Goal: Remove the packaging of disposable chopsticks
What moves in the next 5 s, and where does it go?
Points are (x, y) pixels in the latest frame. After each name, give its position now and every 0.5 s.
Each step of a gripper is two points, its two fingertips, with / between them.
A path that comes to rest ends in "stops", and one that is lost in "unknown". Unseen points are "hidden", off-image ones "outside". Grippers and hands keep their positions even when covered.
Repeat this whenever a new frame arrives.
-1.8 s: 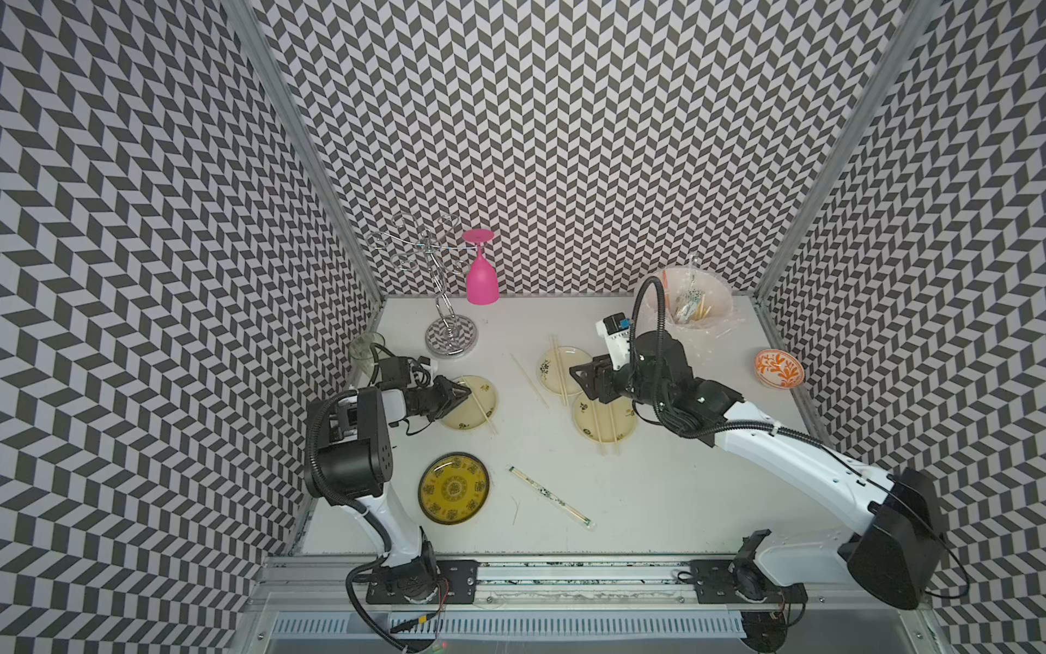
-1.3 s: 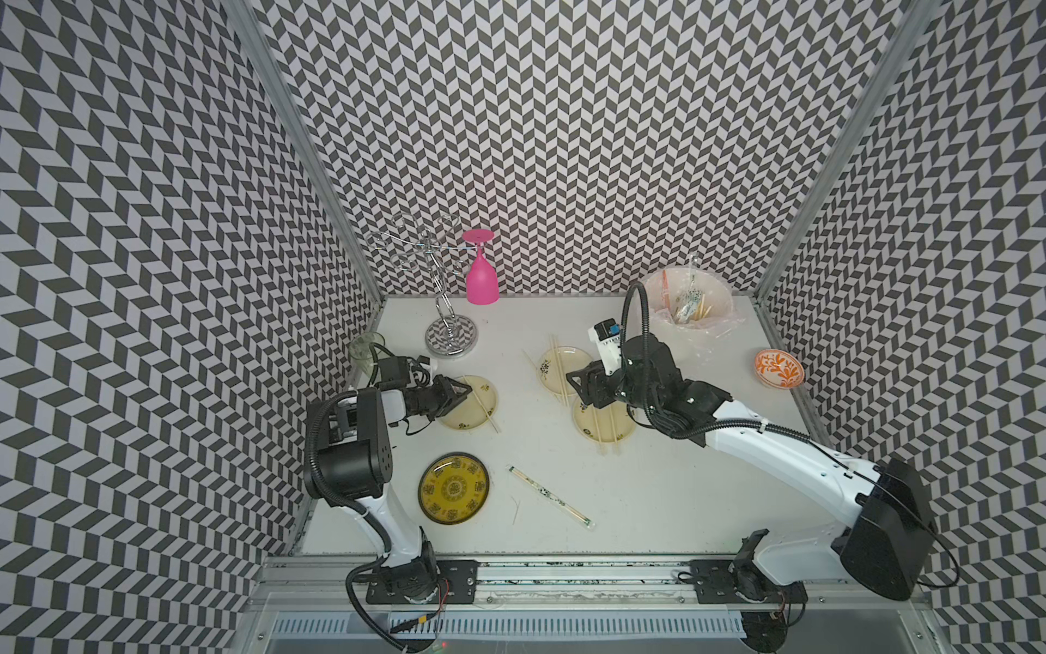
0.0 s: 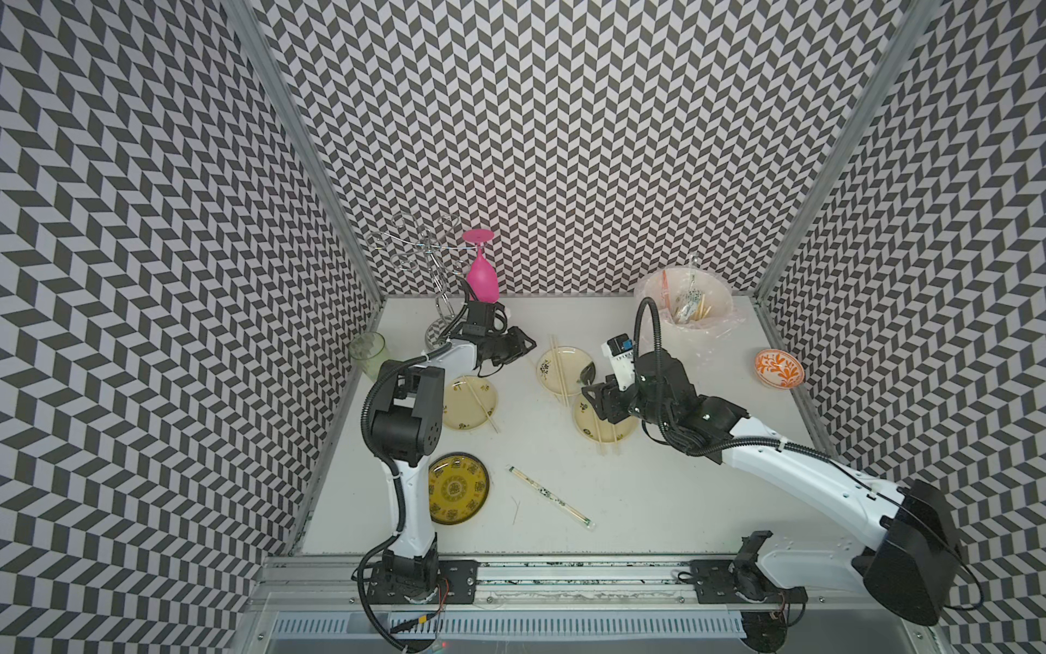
robot's left gripper: (529, 348)/(537, 344) (536, 356)/(544, 352) (519, 366)/(527, 362) (513, 356)/(522, 355) (521, 367)/(530, 367) (507, 382)/(517, 383) (502, 347)/(513, 348) (455, 354)/(470, 354) stops
robot's right gripper: (583, 391)/(604, 380) (583, 392)/(605, 381) (583, 392)/(604, 381) (577, 392)/(597, 382) (569, 395)/(588, 384) (569, 395)/(587, 384) (542, 393)/(549, 385) (529, 398)/(533, 393) (531, 404)/(535, 399) stops

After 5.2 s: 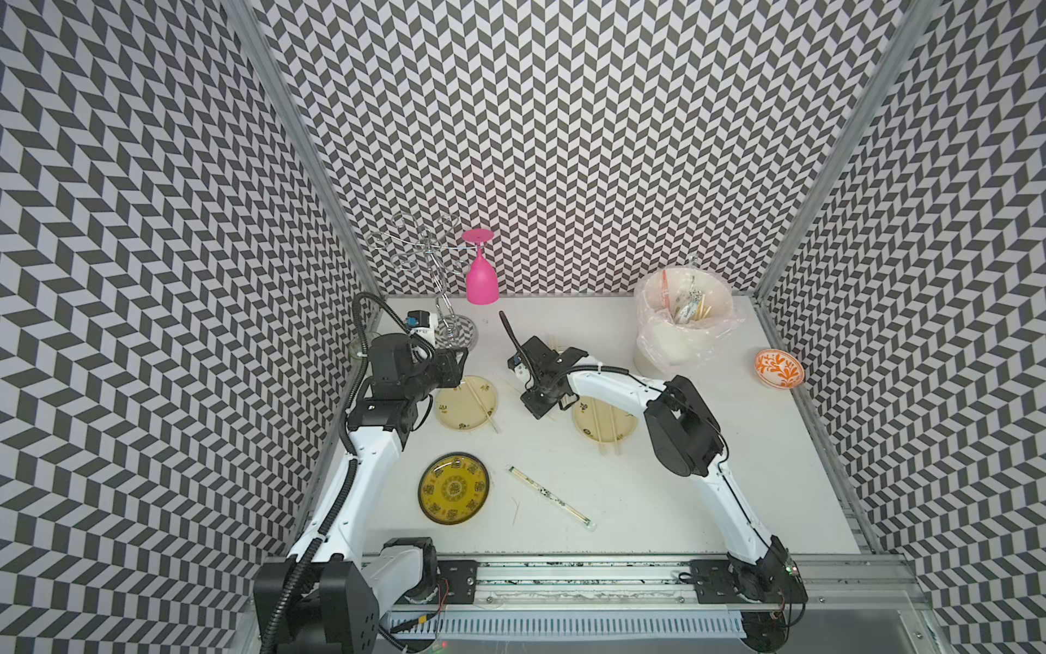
bare wooden chopsticks: (531, 397) (525, 390) (499, 384) (478, 384) (481, 393) (483, 397) stops
robot's left gripper: (454, 351)/(467, 350) (452, 351)/(466, 350) (434, 349)/(448, 346) (431, 351)/(444, 348) (431, 350)/(445, 348) (432, 350)/(445, 348) (432, 350)/(445, 348) (432, 350)/(445, 348) (431, 350)/(444, 347) (445, 347)/(462, 349) (543, 410)/(549, 449)
robot's right gripper: (533, 406)/(533, 405) (534, 402)/(534, 402) (516, 390)/(516, 390) (490, 397)/(490, 397) (487, 398)/(488, 398) (488, 401)/(488, 400) (488, 404)/(489, 403) (488, 404)/(490, 403) (487, 404)/(491, 402) (507, 358)/(516, 355) (623, 364)/(634, 360)

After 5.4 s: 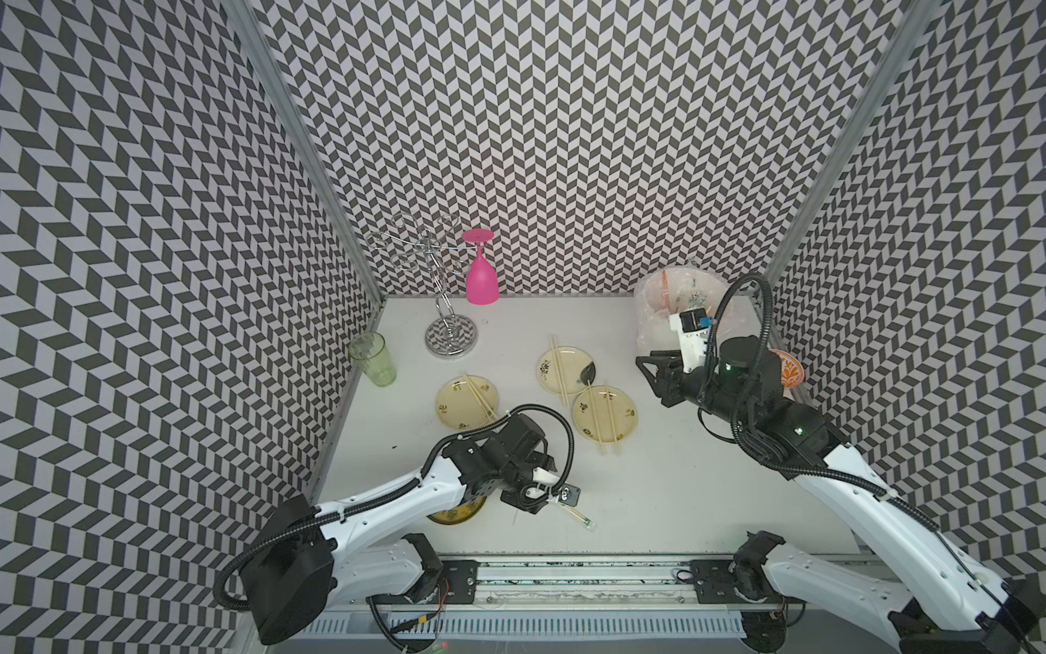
disposable chopsticks with printed wrapper: (549, 495) (550, 495) (552, 491) (553, 487) (563, 460) (577, 404) (582, 375) (588, 378) (587, 385) (589, 387) (596, 385)
robot's left gripper: (556, 473)/(547, 502) (541, 483)/(533, 504) (538, 490)/(537, 493) (541, 483)/(541, 483) (542, 468)/(542, 469) (555, 405)/(555, 405) (574, 387)/(574, 388) (578, 398)/(579, 398) (572, 395)/(572, 395) (578, 407)/(578, 408) (579, 393)/(585, 439)
robot's right gripper: (637, 360)/(649, 355) (637, 362)/(649, 357) (639, 367)/(650, 362) (636, 366)/(647, 361) (635, 365)/(646, 361) (664, 363)/(674, 354) (607, 412)/(613, 380) (582, 402)/(586, 369) (588, 400)/(593, 367) (577, 394)/(579, 374) (590, 367)/(590, 365)

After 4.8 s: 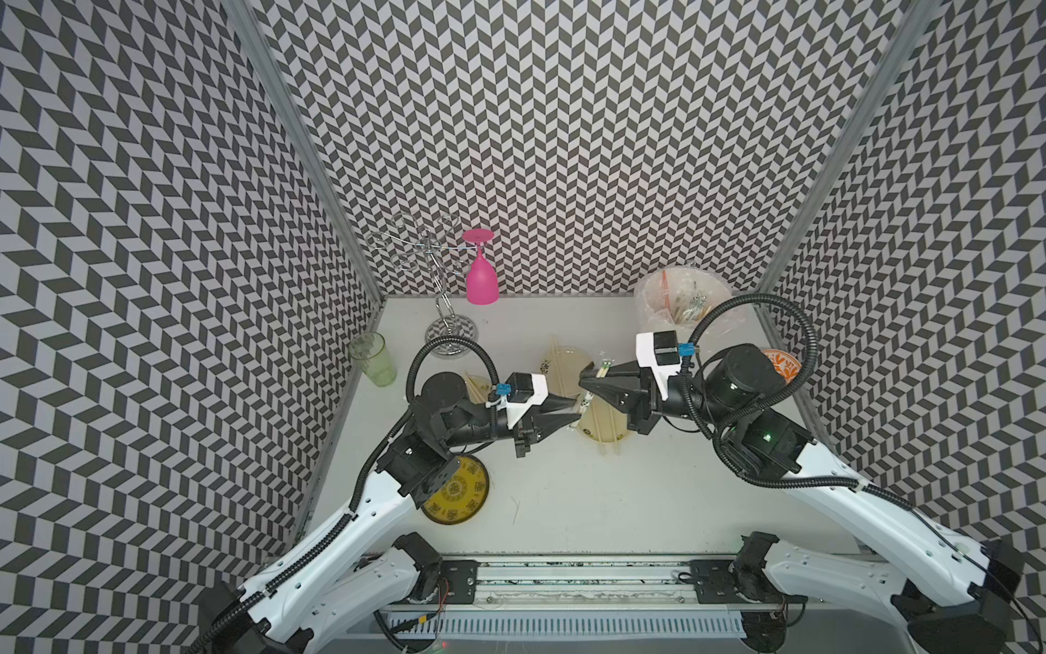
disposable chopsticks with printed wrapper: (592, 389) (603, 378) (599, 383) (597, 387) (599, 390) (600, 391) (601, 388) (594, 365) (581, 345) (588, 363) (587, 378)
robot's left gripper: (578, 404)/(581, 417) (586, 408)/(588, 434) (590, 415)/(590, 417) (590, 419)/(591, 421) (592, 419)/(592, 421) (592, 421)/(592, 423) (591, 418)/(592, 420) (592, 417)/(593, 419) (581, 393)/(581, 394) (581, 408)/(581, 409) (580, 416)/(581, 418)
robot's right gripper: (580, 379)/(580, 378) (596, 360)/(597, 359) (587, 372)/(590, 356) (613, 353)/(618, 329) (604, 358)/(606, 342) (605, 354)/(607, 343) (605, 346)/(605, 346) (588, 350)/(588, 350) (587, 397)/(589, 394) (618, 314)/(642, 281) (586, 333)/(592, 319)

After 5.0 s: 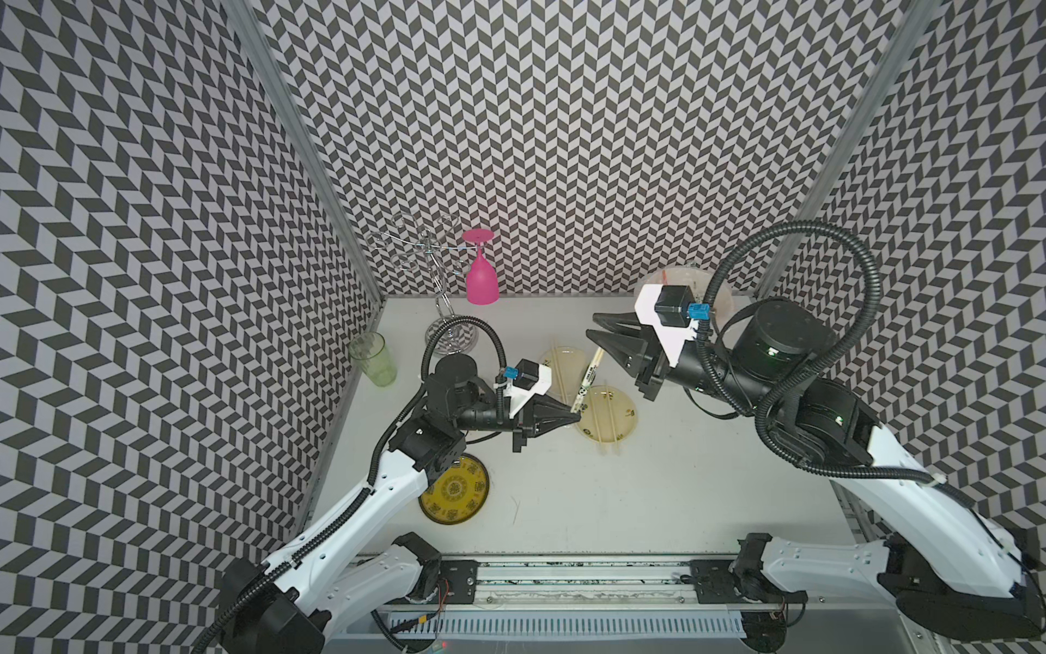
disposable chopsticks with printed wrapper: (587, 379) (582, 374) (569, 361) (572, 371) (574, 381) (572, 388) (566, 395) (561, 400) (556, 404) (547, 399) (556, 402)
robot's left gripper: (580, 416)/(580, 418) (579, 415)/(580, 417) (568, 398)/(568, 400) (572, 409)/(572, 411) (576, 416)/(576, 419) (573, 419)/(573, 422) (569, 428)/(569, 430) (565, 435)/(565, 436) stops
robot's right gripper: (587, 332)/(592, 321) (584, 337)/(584, 336) (571, 390)/(571, 390) (626, 330)/(656, 297) (570, 354)/(576, 332) (564, 356)/(564, 355) (558, 367)/(559, 366) (550, 373)/(550, 372) (545, 383)/(545, 382) (535, 400)/(535, 398) (544, 413)/(544, 412)

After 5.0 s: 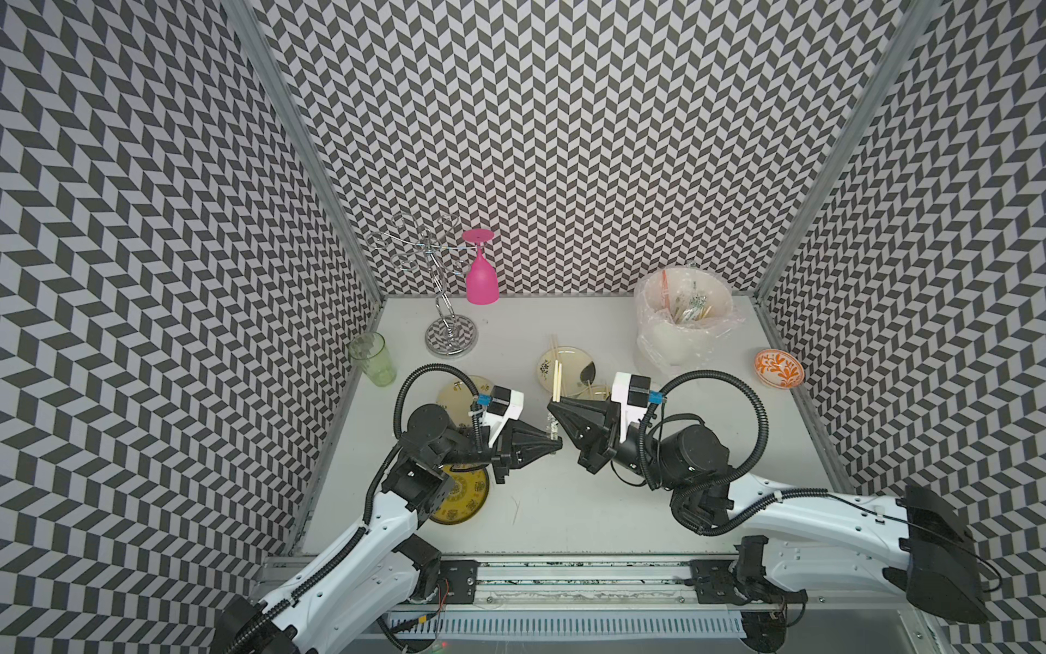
disposable chopsticks with printed wrapper: (556, 402) (557, 407) (556, 407) (569, 414) (577, 438) (575, 421) (564, 392) (552, 369) (551, 369) (538, 355) (502, 311)
robot's left gripper: (560, 438)/(560, 440) (560, 442)/(560, 444) (558, 444)/(558, 446) (559, 402)/(562, 436) (571, 370)/(571, 412) (582, 406)/(580, 414) (566, 367)/(566, 369) (556, 342)/(556, 344) (556, 346)/(557, 348) (551, 342)/(552, 344) (488, 277)/(489, 279)
robot's right gripper: (544, 413)/(544, 412) (544, 430)/(544, 429) (542, 433)/(542, 432) (560, 433)/(561, 432) (573, 452)/(573, 451) (569, 437)/(569, 436) (574, 420)/(593, 384) (579, 431)/(587, 412) (573, 427)/(579, 414) (578, 409)/(578, 408) (625, 366)/(625, 366)

